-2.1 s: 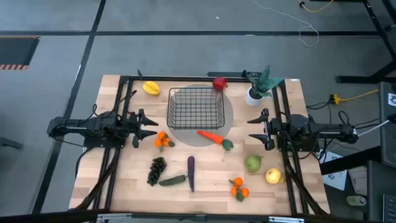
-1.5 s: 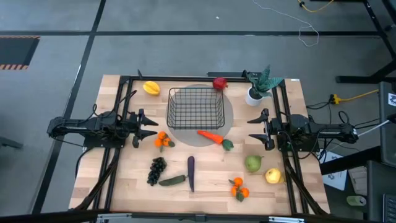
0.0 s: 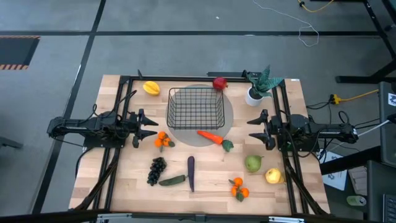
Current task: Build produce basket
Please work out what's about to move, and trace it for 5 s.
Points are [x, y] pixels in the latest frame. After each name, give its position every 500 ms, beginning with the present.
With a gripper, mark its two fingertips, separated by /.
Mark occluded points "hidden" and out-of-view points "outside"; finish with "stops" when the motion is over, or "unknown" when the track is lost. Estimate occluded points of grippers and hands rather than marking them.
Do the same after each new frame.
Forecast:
robot's right gripper: [249, 134]/[247, 123] [250, 133]/[247, 124] [249, 134]/[247, 124] [249, 133]/[247, 124] [250, 134]/[247, 125] [255, 140]/[249, 132] [244, 139]/[241, 128] [232, 145]/[232, 136] [228, 144]/[230, 134] [225, 146]/[229, 138] [225, 143]/[228, 139]

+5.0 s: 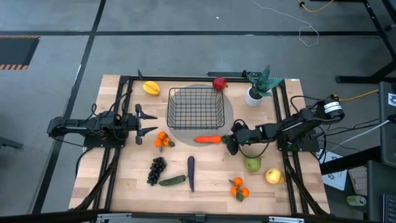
orange carrot: [212, 139] [207, 142] [204, 138] [192, 119] [183, 116] stops
green pear: [253, 164] [253, 164] [253, 164] [253, 164] [253, 164] [253, 164] [253, 164] [253, 164] [253, 164] [244, 162] [234, 161]
robot's right gripper: [225, 143]/[228, 139] [221, 148]/[221, 148] [212, 142]/[212, 142] [203, 122]/[203, 122] [196, 115]/[196, 110] [208, 101]/[212, 96] [240, 136]/[242, 131] [274, 163]/[278, 158] [282, 187]/[287, 183] [278, 184]/[282, 179] [251, 155]/[254, 151]

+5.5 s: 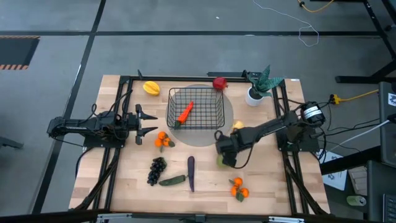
robot's right gripper: [227, 152]/[229, 147] [244, 149]/[246, 144] [253, 138]/[256, 133] [230, 145]/[232, 140] [253, 114]/[257, 110] [260, 123]/[265, 120] [248, 126]/[253, 123] [246, 133]/[249, 130] [245, 141]/[247, 137] [241, 136]/[244, 133] [242, 137]/[245, 134]

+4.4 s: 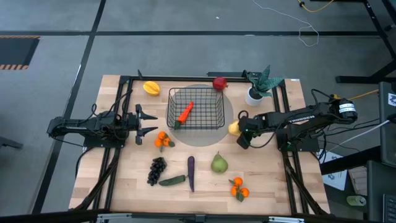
yellow pear: [235, 128] [234, 128] [234, 129] [229, 128] [233, 108] [212, 106] [192, 104] [200, 110] [205, 111] stops
robot's left gripper: [158, 119]/[158, 127] [158, 119]/[158, 127] [158, 119]/[158, 127] [158, 119]/[158, 127] [158, 119]/[158, 127] [158, 119]/[158, 127] [158, 119]/[158, 127] [158, 125]/[156, 130] [159, 142]/[156, 145] [162, 139]/[161, 146] [162, 135]/[162, 143]
robot's right gripper: [241, 137]/[244, 133] [242, 137]/[245, 134] [243, 137]/[244, 135] [238, 136]/[238, 136] [244, 116]/[244, 116] [219, 106]/[220, 105] [219, 114]/[221, 109] [248, 134]/[250, 129] [251, 134]/[254, 129] [250, 131]/[253, 126] [250, 130]/[253, 126]

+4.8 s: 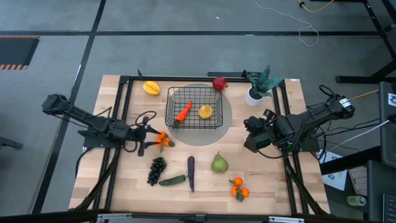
tangerine cluster with leaves: [163, 141] [163, 141] [163, 141] [164, 140] [164, 140] [167, 140] [174, 131] [182, 116] [190, 119] stops
robot's left gripper: [162, 134]/[162, 142] [163, 135]/[162, 143] [164, 136]/[165, 144] [166, 135]/[166, 142] [166, 137]/[166, 142] [168, 138]/[168, 138] [176, 140]/[176, 140] [182, 104]/[182, 106] [186, 100]/[187, 104] [167, 146]/[167, 150] [154, 166]/[156, 169]

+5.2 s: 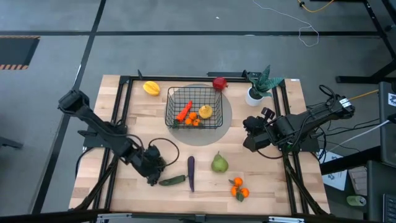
dark grape bunch: [157, 170] [158, 170] [158, 170] [153, 171] [153, 165] [162, 145] [178, 106] [185, 98] [189, 101] stops
robot's left gripper: [156, 167]/[158, 171] [162, 168]/[164, 171] [160, 168]/[163, 172] [149, 165]/[154, 170] [152, 161]/[156, 167] [159, 151]/[161, 153] [182, 94]/[185, 98] [186, 87]/[190, 95] [181, 90]/[185, 99] [170, 135]/[172, 142] [174, 168]/[175, 177]

